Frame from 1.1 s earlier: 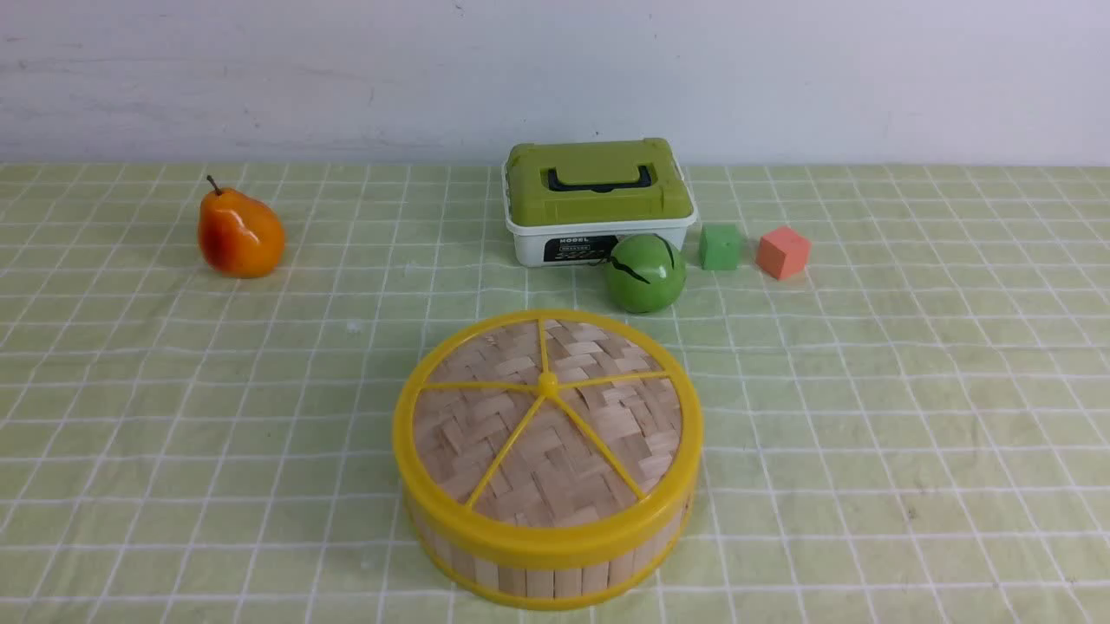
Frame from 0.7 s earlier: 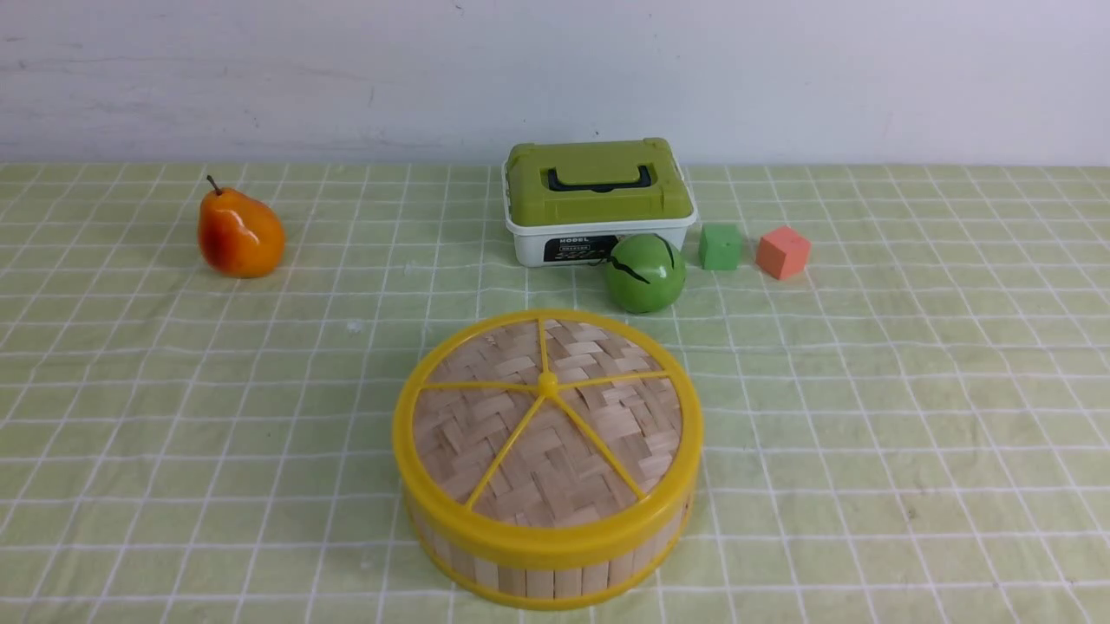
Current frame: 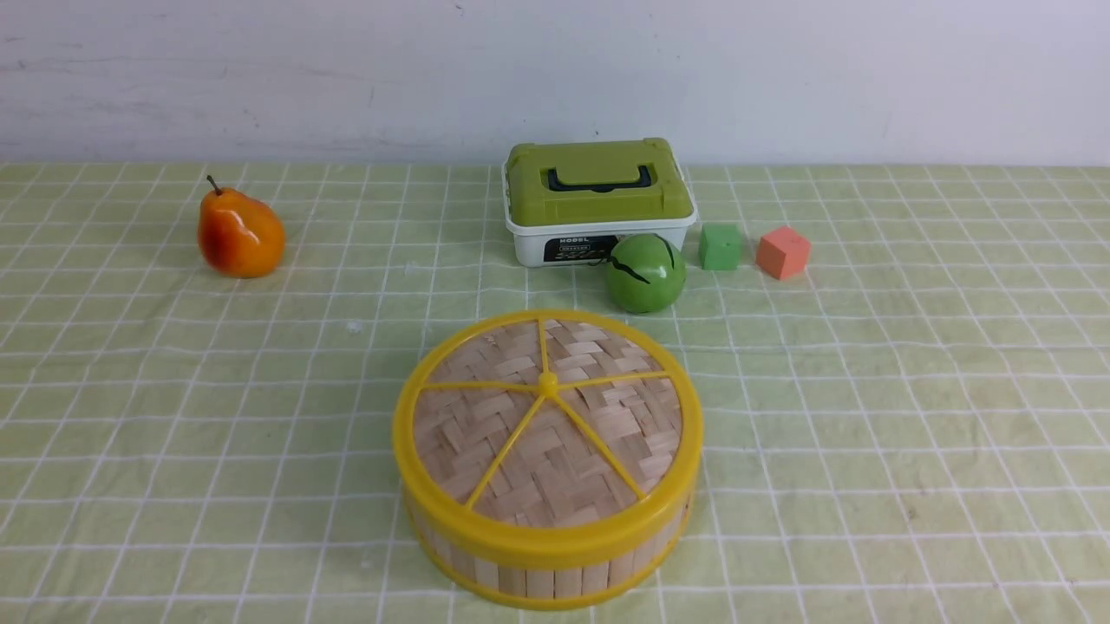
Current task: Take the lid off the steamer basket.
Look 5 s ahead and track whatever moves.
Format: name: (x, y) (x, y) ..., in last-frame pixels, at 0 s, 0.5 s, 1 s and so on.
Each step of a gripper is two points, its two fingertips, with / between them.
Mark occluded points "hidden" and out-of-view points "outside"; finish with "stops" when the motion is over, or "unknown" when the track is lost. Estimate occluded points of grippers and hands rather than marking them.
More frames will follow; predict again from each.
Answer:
yellow-rimmed woven steamer lid: (548, 426) (548, 426) (548, 426) (548, 426) (548, 426) (548, 426) (548, 426) (561, 402) (699, 254) (941, 361) (891, 461)
robot's right gripper: outside outside outside outside (1069, 334)/(1070, 332) (631, 298)/(637, 292) (535, 398)/(578, 358) (540, 386)/(549, 378) (688, 155)/(700, 147) (950, 346)/(964, 342) (877, 419)/(916, 410)

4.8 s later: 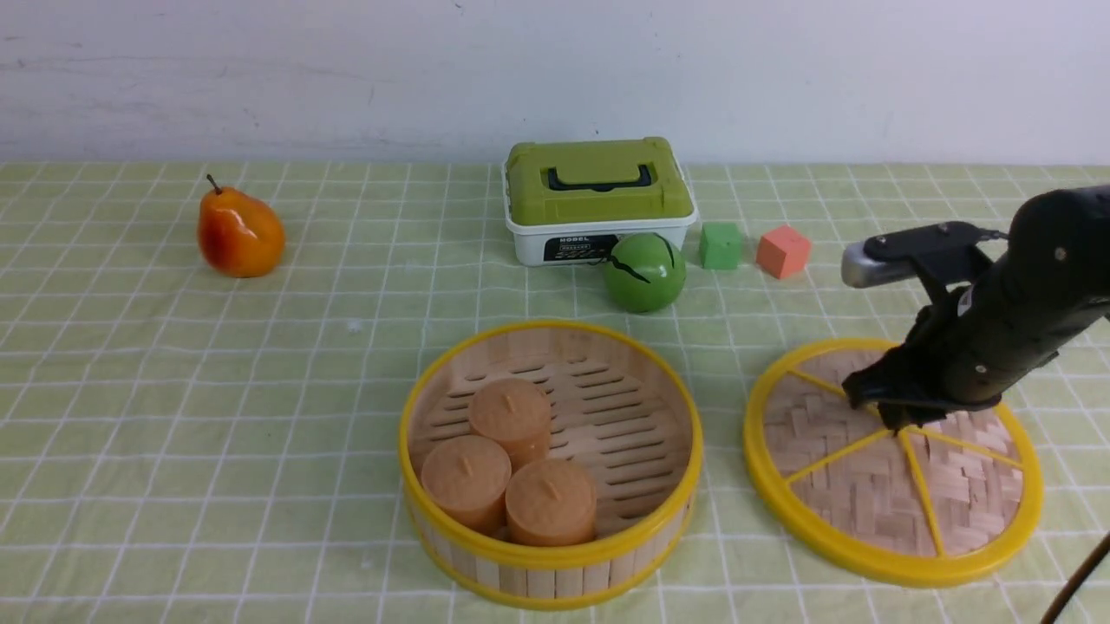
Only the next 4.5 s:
robot's right gripper: (889, 412)/(910, 407) (963, 277)/(999, 269) outside outside outside outside outside stops

